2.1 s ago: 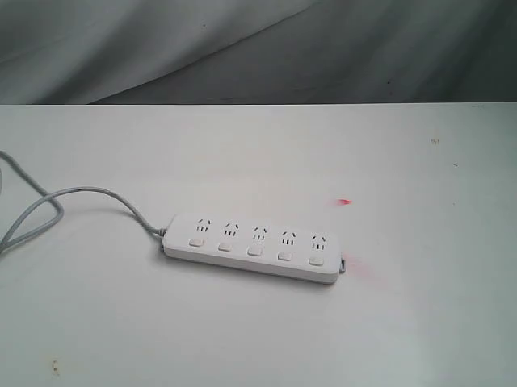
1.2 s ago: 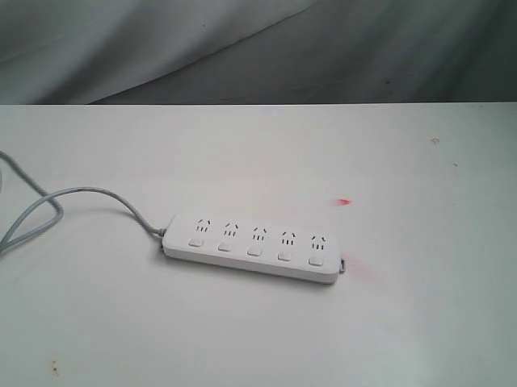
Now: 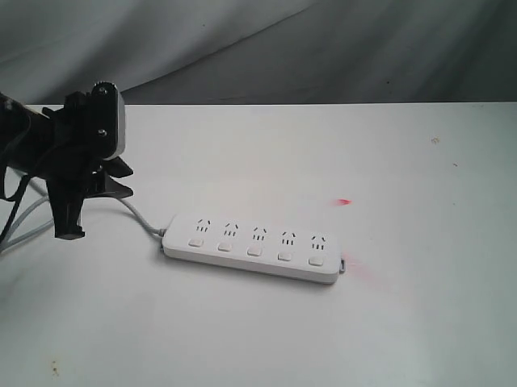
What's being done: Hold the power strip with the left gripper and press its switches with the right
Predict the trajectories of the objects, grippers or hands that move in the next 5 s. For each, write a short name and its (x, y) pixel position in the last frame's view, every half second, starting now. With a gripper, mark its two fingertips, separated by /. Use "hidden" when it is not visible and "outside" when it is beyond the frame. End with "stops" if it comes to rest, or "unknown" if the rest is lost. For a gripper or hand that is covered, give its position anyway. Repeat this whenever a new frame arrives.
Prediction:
left gripper: (132, 172)/(132, 193) (162, 180)/(160, 229) (170, 187)/(168, 245) (172, 194)/(170, 256) (178, 198)/(175, 260) (185, 205)/(179, 266) (185, 212)/(181, 272) (184, 216)/(181, 275) (184, 221)/(179, 278) stops

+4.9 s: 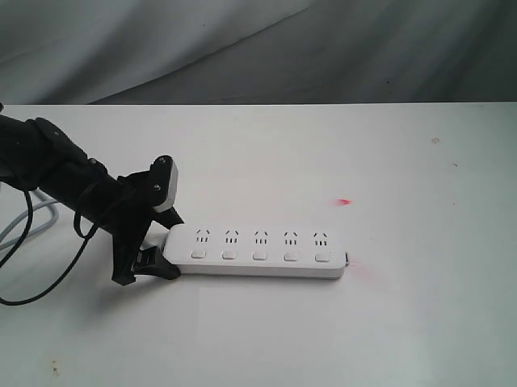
right gripper: outside outside outside outside outside outside (354, 41)/(356, 48) (248, 116)/(251, 122) (232, 171)/(235, 176) (212, 207)/(214, 211) (193, 231)/(195, 236)

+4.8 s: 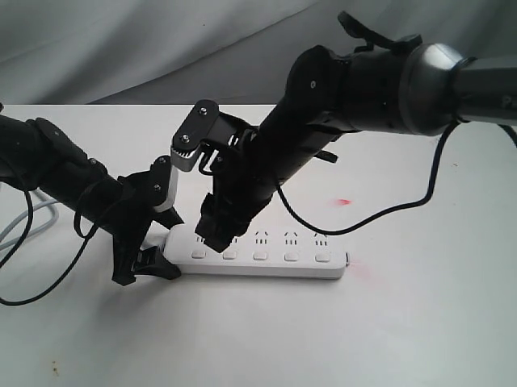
right gripper: (195, 230)/(198, 235) (189, 233)/(192, 238) (184, 238)/(187, 242) (185, 243)/(187, 247) (188, 245)/(191, 249) (187, 246)/(189, 250) (184, 248)/(187, 252) (186, 246)/(188, 250) stops

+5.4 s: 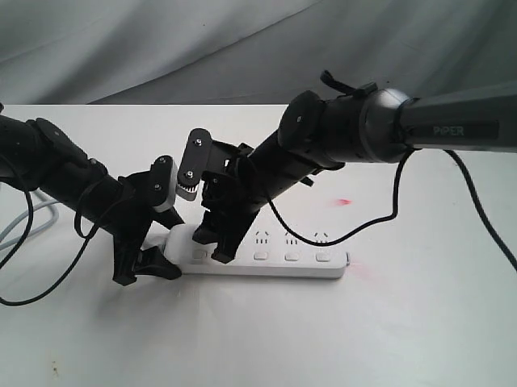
right gripper: (193, 236)/(195, 240) (208, 237)/(210, 241) (217, 241)/(219, 245) (217, 250)/(220, 254) (223, 251)/(225, 255) (222, 250)/(225, 254) (223, 244)/(225, 248) (236, 240)/(238, 244) (249, 242)/(252, 246) (252, 242)/(254, 246) (253, 246)/(255, 250)

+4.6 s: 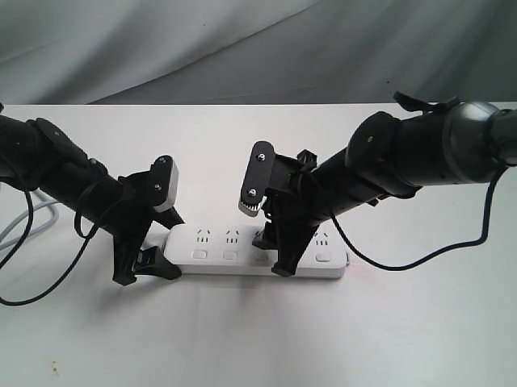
right gripper: (252, 242)/(254, 246) (253, 246)/(256, 251) (251, 248)/(253, 252) (248, 249)/(250, 253) (251, 251)/(253, 255) (253, 230)/(256, 234) (268, 227)/(269, 231) (278, 241)/(280, 245) (279, 246)/(282, 250) stops

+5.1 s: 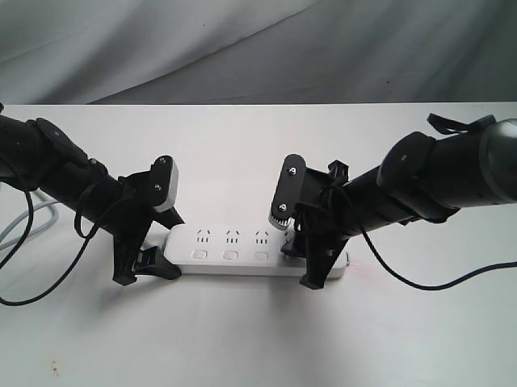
right gripper: (281, 248)/(284, 252) (284, 250)/(286, 254) (294, 242)/(297, 246) (307, 243)/(309, 247) (312, 248)/(315, 253) (313, 248)/(316, 252) (313, 250)/(315, 254) (317, 252)/(319, 256) (316, 238)/(318, 242) (316, 211)/(318, 216) (360, 164)/(362, 171)

